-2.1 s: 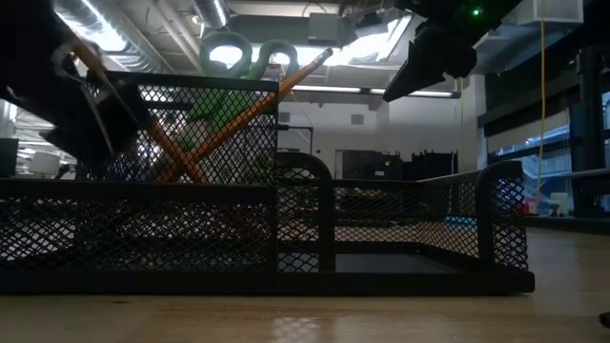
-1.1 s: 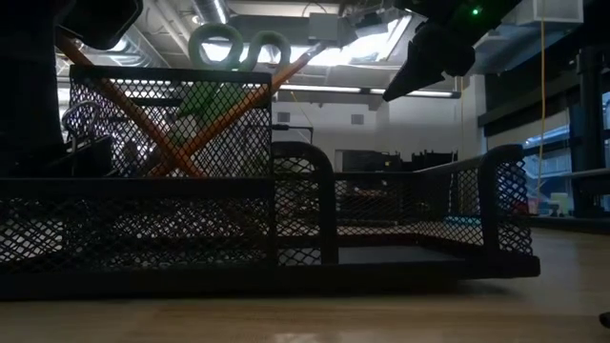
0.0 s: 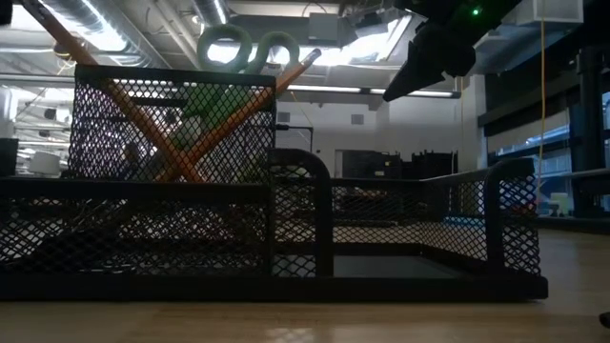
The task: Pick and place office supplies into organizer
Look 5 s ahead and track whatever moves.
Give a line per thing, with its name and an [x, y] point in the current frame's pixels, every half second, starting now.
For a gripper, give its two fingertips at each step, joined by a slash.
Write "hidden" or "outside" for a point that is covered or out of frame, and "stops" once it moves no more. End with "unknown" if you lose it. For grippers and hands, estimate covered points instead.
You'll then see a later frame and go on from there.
black mesh desk organizer: [250, 210] [250, 210] [250, 210] [237, 179] [226, 160] [241, 180] [266, 204] [274, 215] stops
black binder clip: [74, 243] [74, 243] [74, 243] [88, 239] [106, 233] [87, 238] [72, 245] stops
green-handled scissors: [213, 112] [213, 112] [213, 112] [175, 100] [135, 95] [162, 100] [206, 107] [227, 111] [232, 111] stops
orange pencil: [203, 146] [203, 146] [203, 146] [195, 131] [193, 126] [199, 140] [212, 148] [217, 151] stops
orange pencil: [151, 131] [151, 131] [151, 131] [130, 117] [117, 105] [133, 113] [153, 126] [160, 131] stops

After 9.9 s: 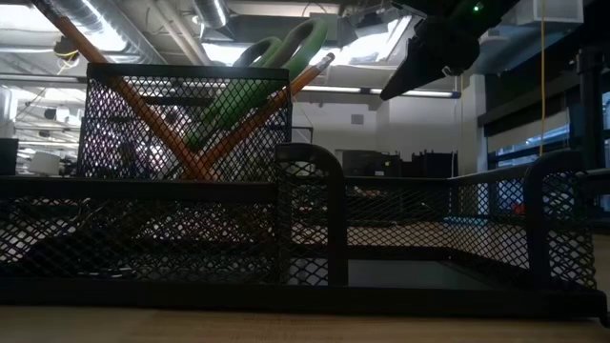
black binder clip: [69, 248] [69, 248] [70, 247] [76, 245] [79, 244] [82, 243] stops
green eraser: hidden [34, 84] [81, 117] [95, 129] [100, 130] [97, 127] [99, 186] [100, 245] stops
orange pencil: [161, 131] [161, 131] [186, 130] [193, 132] [193, 133] [193, 134] [181, 135] [169, 136] stops
left gripper: outside [14, 81]/[38, 67] [78, 109]/[98, 95] [100, 120]/[114, 105] [107, 121]/[119, 107] [107, 116]/[119, 103] outside outside outside outside outside

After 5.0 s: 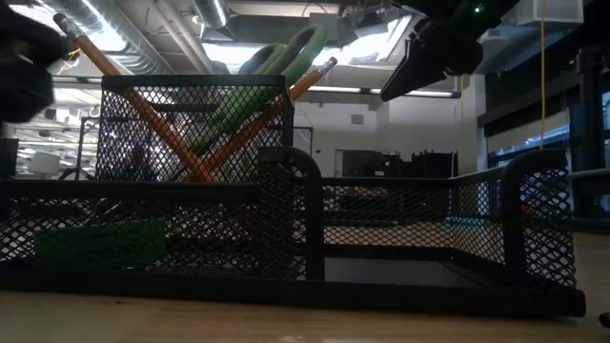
black binder clip: hidden hidden hidden hidden hidden hidden hidden hidden [84, 36] [145, 136] [162, 175]
left gripper: outside [52, 205]/[110, 195] [61, 211]/[112, 201] [69, 214]/[109, 206] [74, 214]/[100, 208] [76, 214]/[95, 210] outside outside [65, 50]/[76, 33] [126, 133]/[135, 120] outside

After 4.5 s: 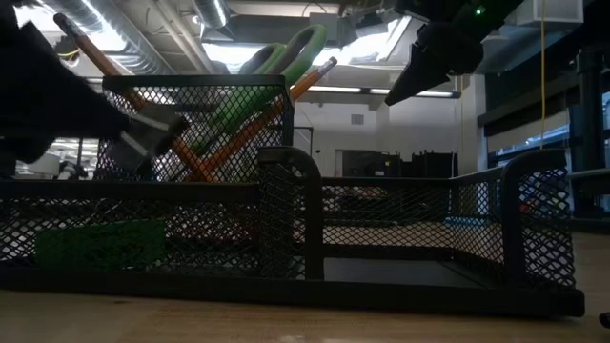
black binder clip: [145, 136] [162, 175] [180, 215] [193, 246] stops
left gripper: [126, 133]/[135, 120] outside outside outside outside outside outside [33, 226]/[56, 222] [69, 221]/[89, 217] [99, 212]/[118, 209] [140, 201]/[158, 199]
right gripper: [385, 103]/[390, 106] [385, 103]/[390, 106] [385, 103]/[390, 106] [385, 104]/[390, 107] [386, 113]/[391, 116] [380, 131]/[386, 134] [374, 165]/[383, 168] [372, 206]/[386, 209] [368, 217]/[386, 220] [366, 221]/[385, 224] [365, 221]/[384, 224]

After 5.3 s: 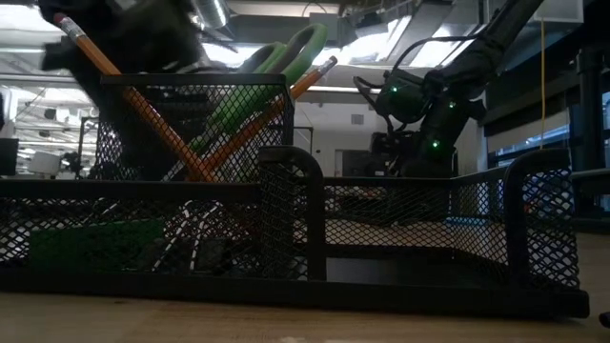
left gripper: [172, 195]/[189, 193] [224, 191]/[238, 189] [257, 205]/[272, 203] [272, 217]/[286, 215] [273, 218]/[285, 216] [274, 219]/[284, 217] [270, 199]/[279, 197] [257, 146]/[266, 144] [260, 91]/[270, 89] [267, 68]/[276, 66] [268, 57]/[278, 55]
right gripper: [365, 221]/[384, 224] [365, 221]/[384, 224] [360, 223]/[376, 226] [362, 224]/[375, 226] [364, 224]/[373, 226] [365, 224]/[372, 226] [366, 155]/[372, 158] [353, 59]/[359, 62] outside outside outside

